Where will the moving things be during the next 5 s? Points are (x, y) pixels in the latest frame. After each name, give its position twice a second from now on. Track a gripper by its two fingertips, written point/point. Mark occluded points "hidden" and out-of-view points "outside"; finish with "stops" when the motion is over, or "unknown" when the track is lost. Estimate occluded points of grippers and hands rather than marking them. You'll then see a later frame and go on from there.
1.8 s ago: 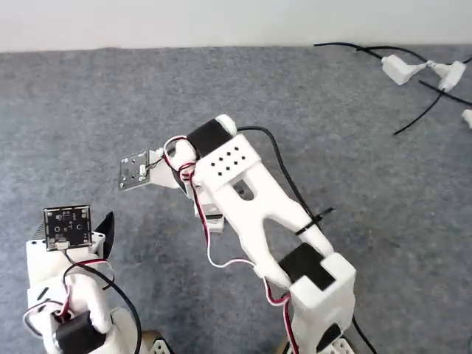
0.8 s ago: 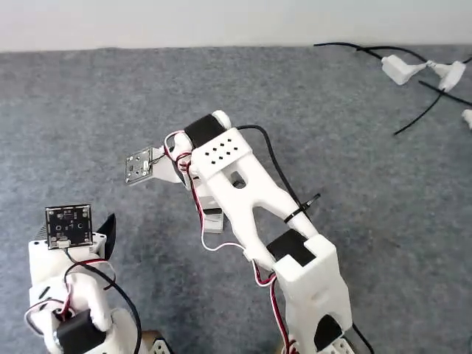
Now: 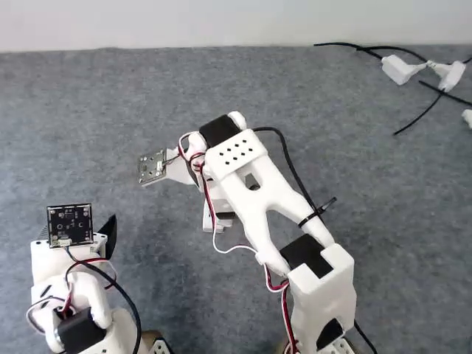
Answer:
white plug with black cord: hidden hidden hidden hidden (229, 210) (202, 206) hidden hidden hidden (258, 277) (258, 277)
left gripper: (57, 214)/(116, 214) (57, 214)/(116, 214) (57, 214)/(116, 215) (58, 215)/(116, 215) (63, 214)/(119, 215) (113, 181)/(173, 197) (117, 183)/(178, 199) (122, 184)/(183, 203) (129, 189)/(186, 210) (129, 187)/(187, 207) (112, 191)/(172, 205)
right gripper: (224, 213)/(223, 203) (218, 209)/(216, 198) (218, 210)/(216, 199) (220, 213)/(218, 203) (228, 209)/(227, 198) (203, 211)/(203, 201) (200, 211)/(200, 201) (198, 212)/(198, 202) (197, 214)/(198, 203) (203, 216)/(205, 190) (215, 230)/(221, 199)

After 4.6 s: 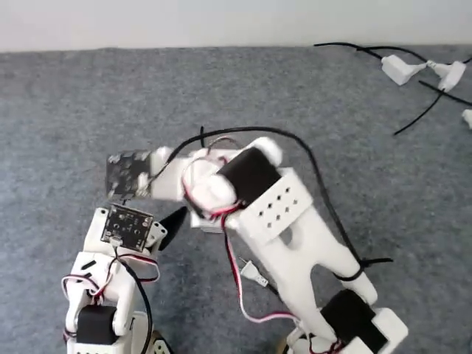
left gripper: (129, 187)/(187, 206) (108, 192)/(168, 205) (86, 198)/(148, 204) (70, 202)/(132, 204) (71, 203)/(133, 205) (72, 204)/(133, 206) (76, 204)/(137, 207) (83, 203)/(142, 209) (81, 201)/(141, 205) (91, 200)/(148, 208) (91, 200)/(148, 208)
right gripper: (204, 217)/(207, 187) (217, 233)/(225, 203) (230, 250)/(242, 219) (241, 265)/(256, 234) (244, 274)/(259, 245) (246, 282)/(262, 257) (248, 282)/(263, 258) (250, 281)/(264, 258) (270, 260)/(282, 232) (253, 281)/(265, 254) (251, 286)/(263, 263)

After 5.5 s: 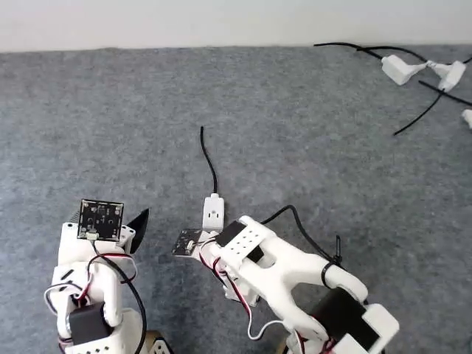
white plug with black cord: hidden hidden (256, 276) (258, 268) (246, 254) (233, 241) (223, 235) (221, 238) hidden hidden hidden
left gripper: (91, 200)/(148, 208) (91, 200)/(148, 208) (91, 200)/(148, 208) (93, 200)/(149, 208) (114, 198)/(171, 217) (135, 197)/(193, 225) (144, 197)/(202, 230) (146, 198)/(201, 229) (148, 200)/(200, 226) (152, 201)/(201, 230) (114, 206)/(167, 224)
right gripper: (240, 288)/(249, 273) (244, 283)/(251, 271) (248, 277)/(253, 268) (254, 270)/(259, 260) (242, 257)/(246, 248) (229, 245)/(233, 235) (219, 238)/(223, 229) (216, 241)/(221, 232) (217, 241)/(222, 231) (216, 236)/(221, 226) (215, 229)/(217, 219)

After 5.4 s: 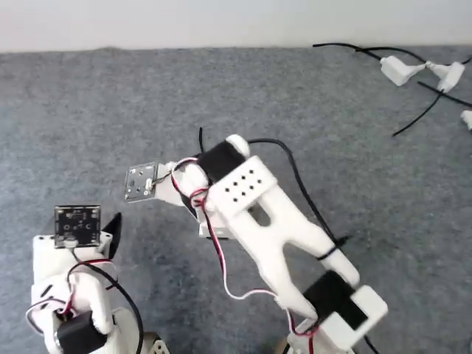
left gripper: (62, 212)/(120, 212) (59, 218)/(117, 220) stops
right gripper: (215, 223)/(214, 213) (213, 220)/(211, 209) (204, 209)/(203, 198) (211, 210)/(209, 200) (218, 212)/(216, 201) (213, 215)/(211, 204) (208, 218)/(205, 207) (210, 218)/(207, 207) (213, 218)/(210, 208) (215, 221)/(211, 211) (216, 224)/(212, 214)

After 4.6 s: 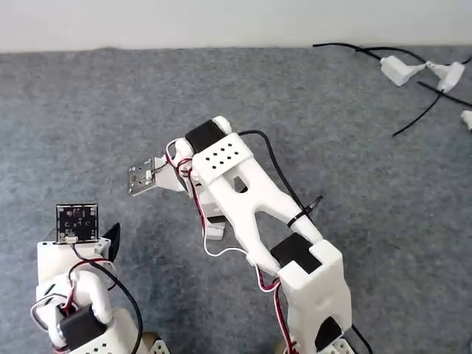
white plug with black cord: hidden hidden hidden (220, 225) (204, 220) (187, 215) hidden (193, 239) (192, 238) (186, 236) (185, 236)
left gripper: (64, 219)/(119, 222) (64, 219)/(119, 222) (64, 219)/(119, 222) (64, 219)/(119, 222) (94, 208)/(146, 219) (125, 196)/(173, 217) (119, 196)/(170, 218) (115, 206)/(167, 228) (82, 226)/(136, 238) (41, 240)/(102, 235) (15, 247)/(77, 229)
right gripper: (215, 222)/(212, 212) (216, 225)/(212, 214) (216, 227)/(212, 217) (217, 230)/(212, 220) (202, 225)/(200, 215) (187, 221)/(187, 210) (187, 227)/(187, 214) (191, 231)/(193, 209) (166, 227)/(173, 197) (166, 239)/(176, 209) (177, 243)/(190, 215)

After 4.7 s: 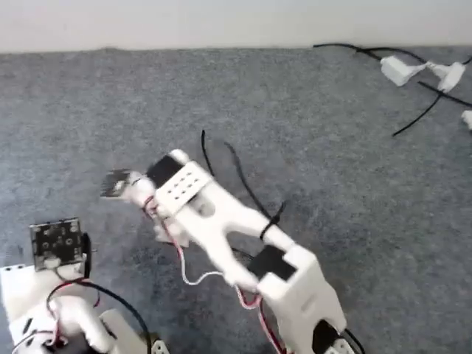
white socket with black cord: (213, 215) (212, 214) (212, 213) (212, 213) (213, 211) (218, 203) stops
left gripper: (21, 246)/(86, 232) (11, 248)/(71, 226) (2, 250)/(56, 220) (0, 265)/(35, 230) (0, 280)/(16, 240) (0, 280)/(16, 240) (0, 280)/(16, 240) (0, 269)/(27, 234) (14, 218)/(84, 209) (75, 197)/(150, 218) (102, 194)/(168, 226)
right gripper: (170, 245)/(182, 217) (181, 242)/(195, 213) (192, 239)/(208, 209) (178, 250)/(195, 222) (167, 259)/(183, 233) (184, 247)/(196, 228) (184, 248)/(192, 233) (187, 247)/(193, 236) (203, 241)/(208, 231) (218, 251)/(223, 241) (216, 256)/(220, 246)

